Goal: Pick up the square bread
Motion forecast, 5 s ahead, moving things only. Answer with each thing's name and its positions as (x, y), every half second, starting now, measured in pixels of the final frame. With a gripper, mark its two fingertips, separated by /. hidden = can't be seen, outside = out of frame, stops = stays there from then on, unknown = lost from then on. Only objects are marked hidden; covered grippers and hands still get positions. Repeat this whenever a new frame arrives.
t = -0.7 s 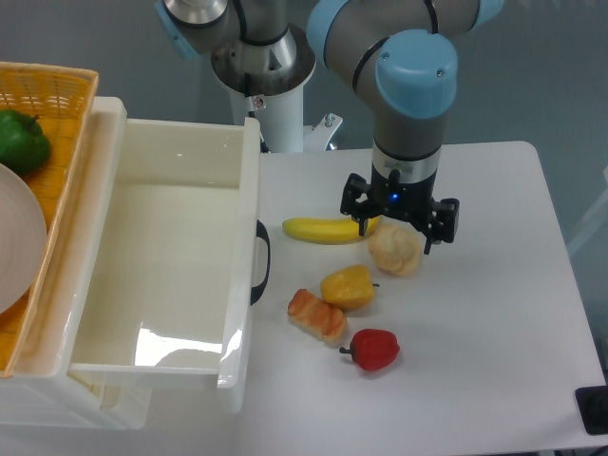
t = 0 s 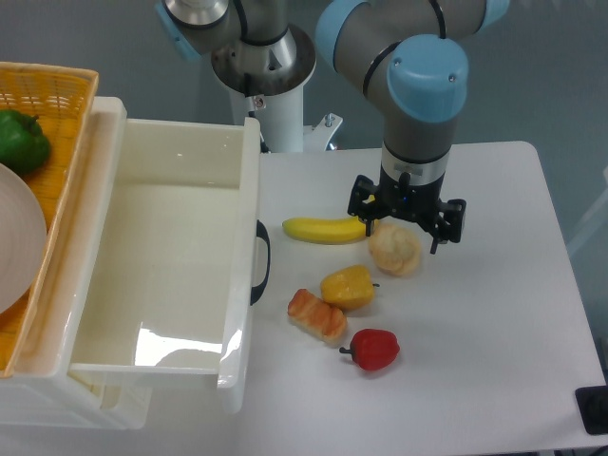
gripper: (430, 249)/(371, 232) (428, 256)/(371, 241) (418, 256)/(364, 242) (401, 265)/(348, 264) (388, 277)/(339, 292) (362, 303)/(315, 322) (350, 307)/(304, 325) (351, 311)/(305, 329) (348, 313)/(302, 331) (344, 314)/(298, 331) (339, 317)/(301, 331)

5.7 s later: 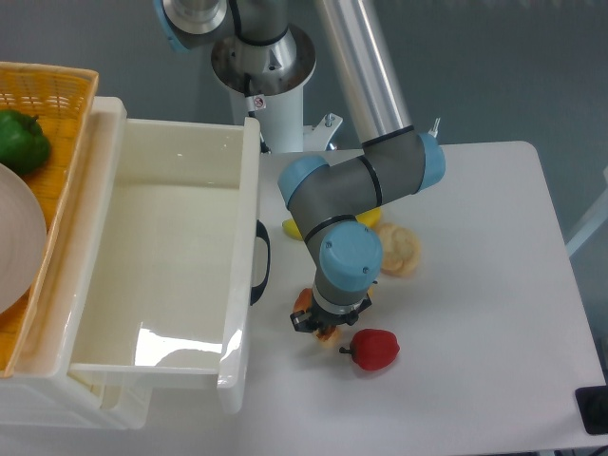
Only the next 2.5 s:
toasted square bread: (318, 317) (329, 313) (354, 296) (381, 262) (399, 233) (403, 219)
gripper: (328, 325)/(322, 327) (335, 322)/(328, 323) (358, 306)/(351, 306) (390, 277)/(382, 276) (398, 242)/(391, 240) (405, 227)/(399, 224)

